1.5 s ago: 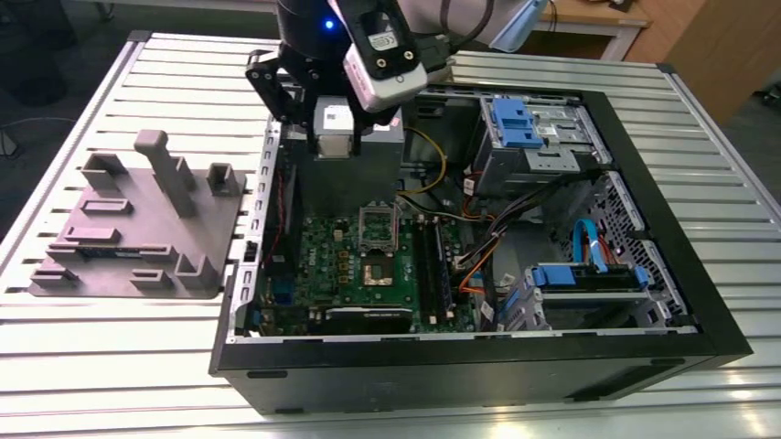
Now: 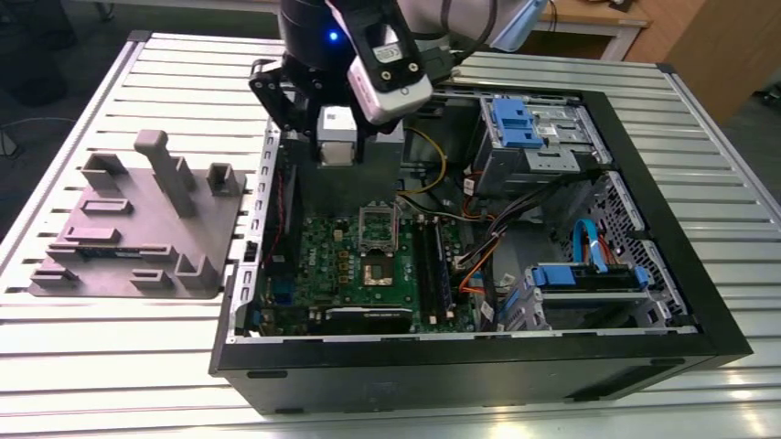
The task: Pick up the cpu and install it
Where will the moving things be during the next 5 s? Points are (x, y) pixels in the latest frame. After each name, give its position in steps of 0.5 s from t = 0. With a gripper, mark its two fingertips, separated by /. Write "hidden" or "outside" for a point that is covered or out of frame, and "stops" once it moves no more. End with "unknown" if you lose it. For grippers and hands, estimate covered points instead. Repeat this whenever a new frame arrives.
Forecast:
silver CPU chip: (337, 154) (342, 158) (347, 163) (351, 170) (353, 178) (361, 182) (366, 193) (369, 203) (370, 206) (370, 209) (371, 213)
gripper: (359, 159)/(322, 159) (368, 162)/(331, 162) (372, 167)/(335, 167) (373, 175)/(336, 175) (375, 183)/(339, 183) (383, 187)/(348, 187) (387, 200)/(351, 200) (392, 209)/(356, 210) stops

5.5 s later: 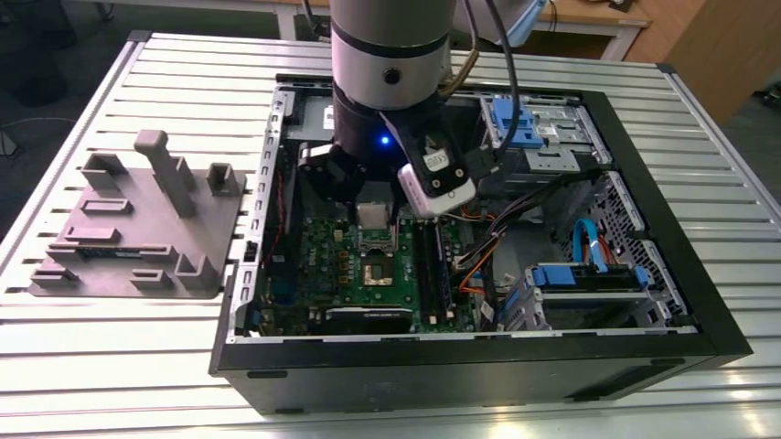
silver CPU chip: (372, 216) (373, 222) (373, 226) (373, 229) (374, 231) (375, 232) stops
gripper: (393, 220)/(359, 221) (394, 228)/(360, 228) (394, 228)/(360, 229) (395, 234)/(361, 234) (397, 238)/(363, 239) stops

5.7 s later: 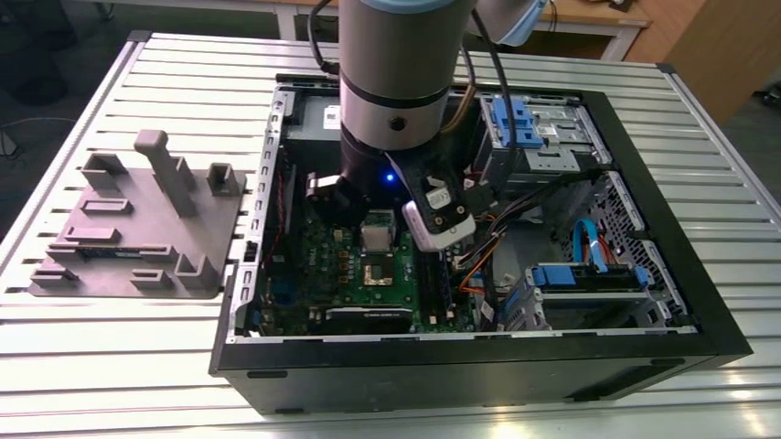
silver CPU chip: (376, 239) (376, 240) (377, 241) (378, 242) (380, 245) (382, 247) (383, 250) (383, 252) (383, 255) (383, 259) (382, 263)
gripper: (397, 242)/(364, 243) (398, 244)/(365, 244) (398, 244)/(365, 245) (398, 245)/(365, 246) (399, 248)/(366, 248) (405, 250)/(372, 251) (404, 254)/(372, 254) (404, 256)/(373, 256) (405, 260)/(374, 260) (404, 263)/(373, 264) (403, 267)/(373, 267)

